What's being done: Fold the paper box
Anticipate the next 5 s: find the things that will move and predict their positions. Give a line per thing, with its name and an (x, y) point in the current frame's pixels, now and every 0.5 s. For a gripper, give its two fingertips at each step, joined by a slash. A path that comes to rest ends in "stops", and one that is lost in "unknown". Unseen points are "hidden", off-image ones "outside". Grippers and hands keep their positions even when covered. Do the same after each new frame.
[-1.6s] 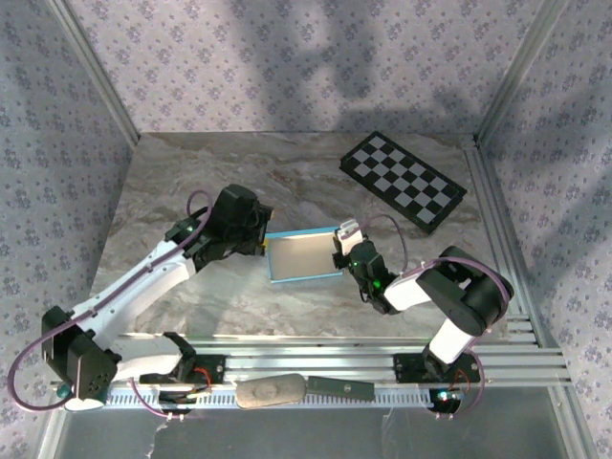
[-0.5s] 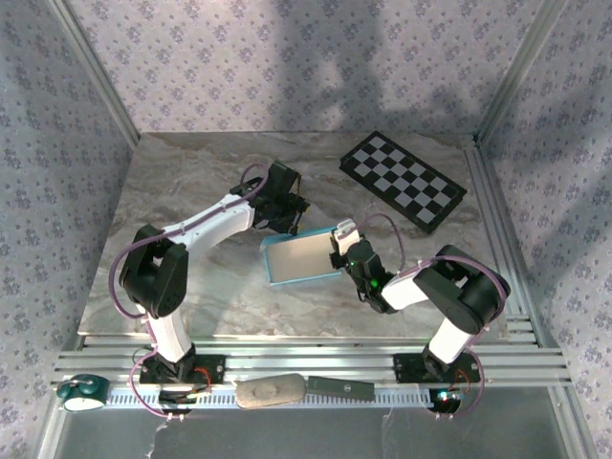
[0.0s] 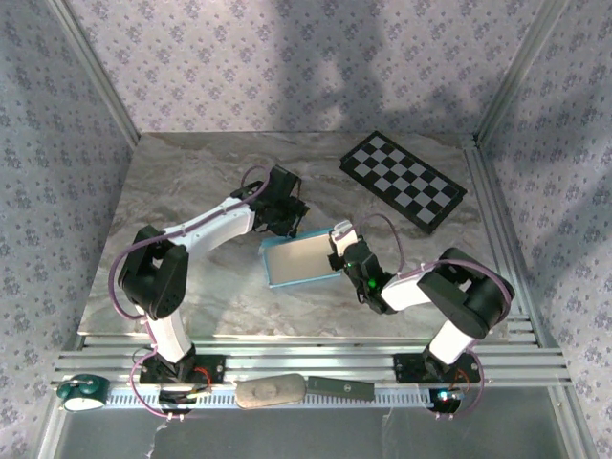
robot's left gripper: (300, 228)/(305, 216) (298, 233)/(304, 223) (297, 236)/(303, 226) (295, 243)/(301, 234) (295, 242)/(301, 234) (295, 243)/(301, 236) (293, 245)/(300, 238) (293, 247)/(299, 240) (265, 259)/(271, 253) (262, 284)/(273, 272) (271, 282)/(276, 275)
robot's right gripper: (335, 234)/(335, 234) (334, 240)/(334, 239) (333, 241)/(334, 241) (332, 252)/(342, 248) (339, 255)/(350, 252) (331, 261)/(343, 264) (320, 244)/(320, 245) (323, 263)/(323, 263) stops

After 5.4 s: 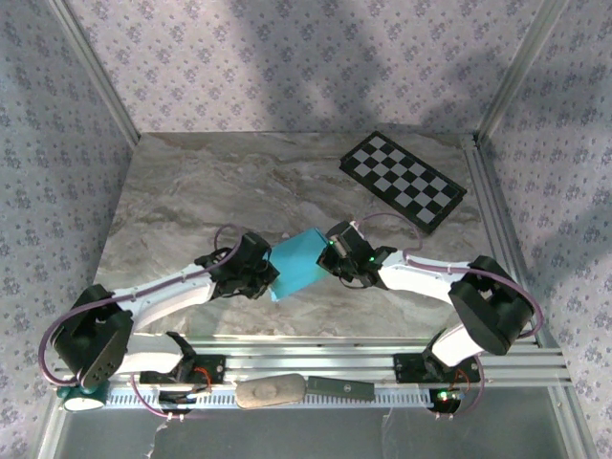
blue paper box: (298, 264) (294, 268) (294, 266) (288, 261) (282, 260) (282, 250) (285, 242) (286, 239) (287, 237) (295, 233) (314, 231)
robot's left gripper: (271, 282)/(275, 277) (256, 291)/(263, 283) (261, 290)/(265, 287) (259, 284)/(259, 284) (253, 278)/(253, 278) (249, 274)/(249, 274) (255, 262)/(255, 262) (257, 259)/(257, 259) (258, 259)/(258, 259) (248, 257)/(254, 247) (278, 249)/(298, 261)
robot's right gripper: (323, 260)/(323, 260) (324, 261)/(324, 261) (323, 262)/(323, 262) (339, 242)/(343, 244) (329, 244)/(337, 245) (330, 238)/(341, 239) (329, 237)/(347, 252) (309, 234)/(323, 251) (302, 231)/(312, 244) (311, 232)/(314, 235) (333, 226)/(336, 230)

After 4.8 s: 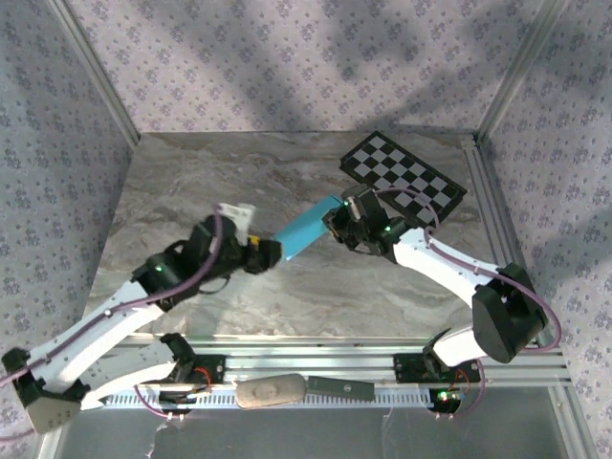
blue paper box: (308, 228) (323, 237) (327, 240) (331, 244) (334, 246) (337, 247) (334, 250) (331, 252) stops
robot's left gripper: (259, 240)/(279, 244) (285, 252)/(306, 271) (285, 251)/(307, 274) (295, 257)/(313, 281) (301, 256)/(314, 271) (308, 259)/(314, 266) (301, 263)/(308, 271) (300, 264)/(307, 273) (299, 263)/(307, 273) (300, 264)/(307, 272) (295, 269)/(301, 277)
robot's right gripper: (326, 221)/(328, 225) (337, 232)/(341, 237) (343, 235)/(346, 240) (348, 236)/(351, 241) (349, 238)/(352, 243) (352, 224)/(364, 244) (359, 241)/(360, 242) (335, 239)/(336, 239) (333, 237)/(333, 237) (339, 240)/(340, 241) (376, 207)/(383, 210)

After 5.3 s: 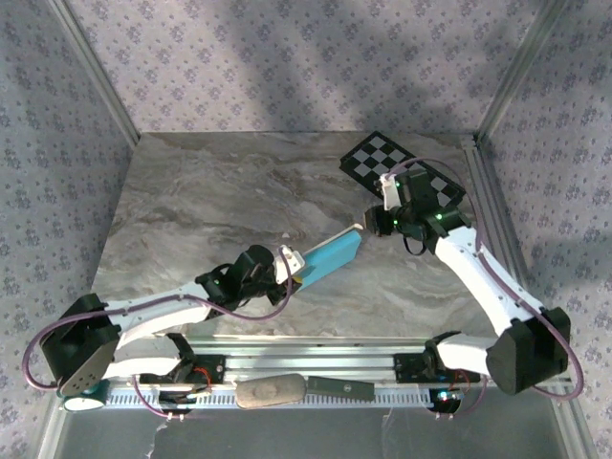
robot's left gripper: (294, 271)/(300, 279) (295, 270)/(300, 278) (294, 270)/(300, 279) (294, 270)/(300, 278) (291, 269)/(299, 280) (279, 254)/(298, 272) (272, 240)/(286, 243) (273, 255)/(285, 258) (278, 257)/(292, 261) (322, 302)/(329, 308) (319, 287)/(331, 293)
robot's right gripper: (369, 219)/(377, 217) (362, 228)/(371, 223) (357, 229)/(363, 222) (356, 225)/(358, 222) (355, 224)/(355, 224) (357, 223)/(357, 223) stops

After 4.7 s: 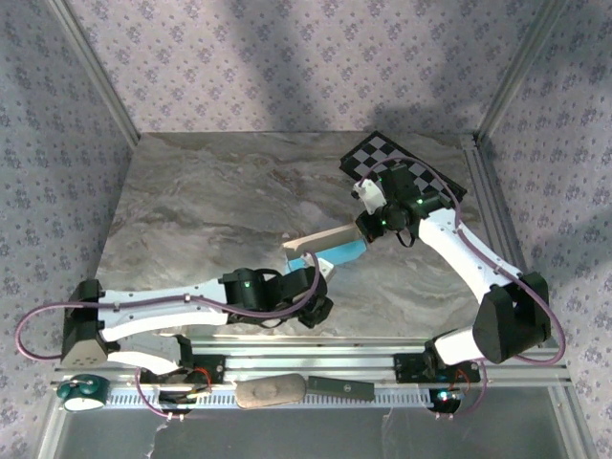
blue paper box: (325, 249) (325, 248) (315, 248) (309, 240) (310, 236) stops
robot's left gripper: (315, 297)/(327, 304) (316, 277)/(328, 282) (309, 262)/(324, 266) (305, 252)/(322, 255) (304, 241)/(336, 239) (294, 242)/(319, 220) (295, 233)/(316, 206) (296, 237)/(313, 216) (296, 236)/(308, 221) stops
robot's right gripper: (360, 225)/(360, 225) (360, 226)/(360, 226) (356, 229)/(356, 229) (353, 232)/(353, 232) (352, 232)/(352, 232) (350, 232)/(350, 232) (343, 236)/(343, 236) (337, 238)/(337, 238) (332, 239)/(332, 239) (328, 234)/(328, 234) (326, 232)/(326, 232)

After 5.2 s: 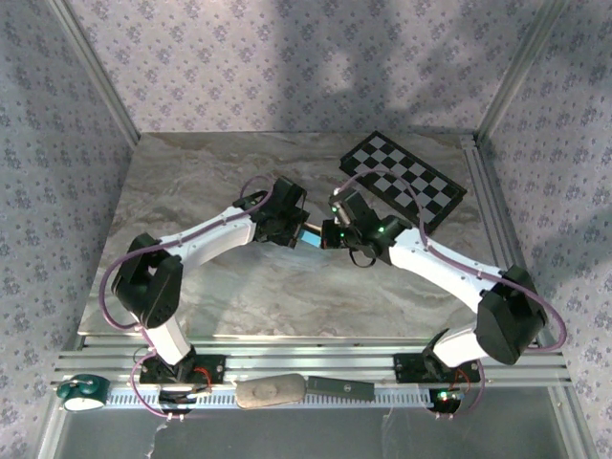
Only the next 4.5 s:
blue paper box: (311, 235) (311, 234) (312, 232) (315, 229) (318, 227) (317, 226) (311, 223) (301, 228) (290, 234) (280, 241)
robot's left gripper: (297, 237)/(304, 222) (298, 235)/(304, 220) (296, 232)/(300, 219) (296, 231)/(300, 218) (297, 228)/(301, 215) (296, 234)/(300, 221) (292, 230)/(295, 220) (286, 230)/(289, 220) (271, 234)/(273, 224) (260, 244)/(263, 234)
robot's right gripper: (326, 232)/(326, 232) (328, 229)/(328, 229) (330, 231)/(330, 231) (329, 231)/(329, 231) (330, 231)/(330, 231) (330, 234)/(330, 234) (336, 218)/(351, 217) (339, 211)/(356, 220) (331, 219)/(351, 222) (301, 242)/(317, 225)

